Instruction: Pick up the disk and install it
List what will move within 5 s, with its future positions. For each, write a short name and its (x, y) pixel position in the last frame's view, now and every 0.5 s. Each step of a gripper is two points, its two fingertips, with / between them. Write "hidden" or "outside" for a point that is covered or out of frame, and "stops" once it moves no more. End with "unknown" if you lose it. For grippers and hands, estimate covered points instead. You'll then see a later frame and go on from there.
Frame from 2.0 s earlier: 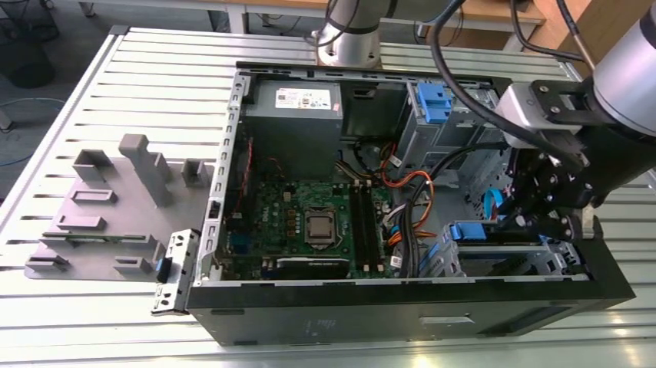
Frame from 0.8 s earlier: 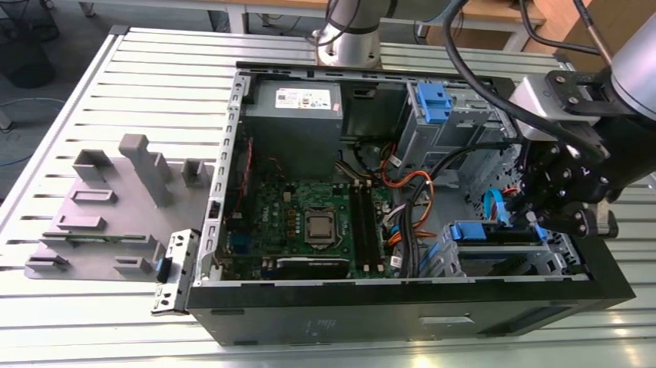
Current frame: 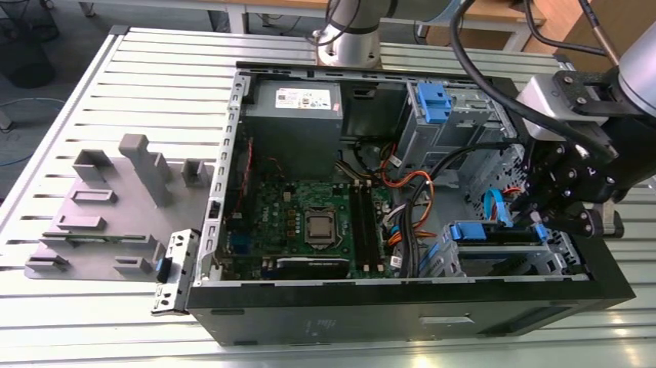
black SATA power connector: (510, 222) (511, 222) (511, 222) (511, 222) (512, 223) (514, 224) (510, 217) (508, 211) (508, 206) (512, 206) (517, 205)
black robot gripper: (514, 224)/(509, 216) (514, 224)/(510, 216) (515, 224)/(510, 216) (515, 224)/(510, 216) (515, 225)/(510, 215) (517, 227)/(510, 215) (513, 220)/(507, 208) (511, 214)/(505, 202) (511, 209)/(505, 197) (516, 209)/(509, 196) (520, 208)/(514, 195)

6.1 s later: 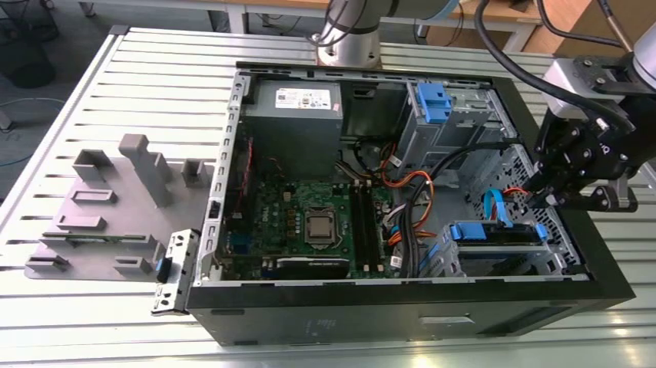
black SATA power connector: (526, 203) (525, 202) (524, 201) (523, 200) (522, 200) (519, 201) (516, 202) (513, 202) (514, 206) (516, 211) (518, 215)
black robot gripper: (530, 206)/(523, 192) (529, 205)/(522, 192) (528, 204)/(521, 192) (527, 203)/(521, 192) (525, 203)/(520, 192) (522, 204)/(517, 193) (519, 205)/(514, 194) (516, 205)/(511, 195) (517, 209)/(512, 199) (519, 214)/(514, 203) (521, 218)/(516, 208)

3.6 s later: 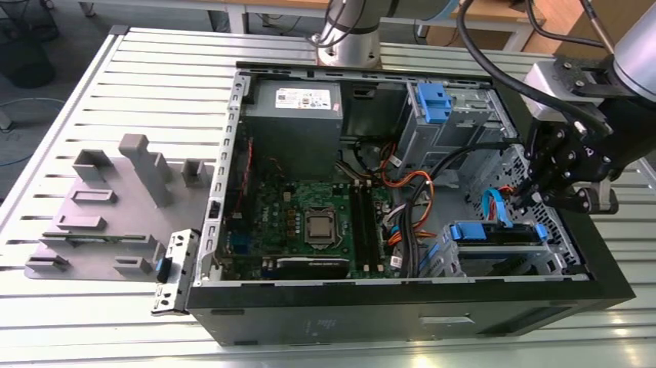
black SATA power connector: (512, 202) (514, 207) (516, 211) (518, 216) (521, 220) (523, 224) (522, 226) (521, 227) stops
black robot gripper: (516, 205)/(510, 195) (517, 210)/(512, 200) (519, 215)/(514, 204) (522, 219)/(516, 208) (524, 223)/(519, 212) (526, 227)/(521, 216) (525, 229)/(520, 219) (524, 230)/(519, 220) stops

